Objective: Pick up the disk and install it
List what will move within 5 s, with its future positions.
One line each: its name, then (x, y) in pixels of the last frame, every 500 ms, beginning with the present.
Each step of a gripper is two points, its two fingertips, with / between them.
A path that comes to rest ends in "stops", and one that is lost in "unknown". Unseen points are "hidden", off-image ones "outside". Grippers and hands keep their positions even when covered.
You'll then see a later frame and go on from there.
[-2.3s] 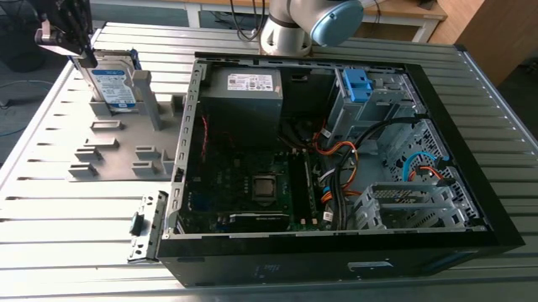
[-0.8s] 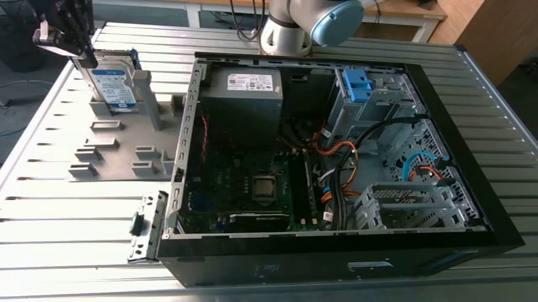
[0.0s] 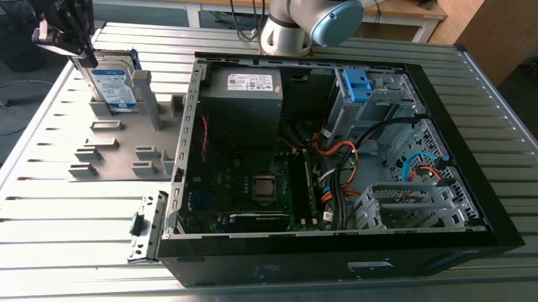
gripper: (90, 65)/(90, 65) (88, 60)/(88, 60) (88, 60)/(88, 60) (89, 58)/(87, 61) (91, 53)/(83, 65) (92, 50)/(81, 67) stops

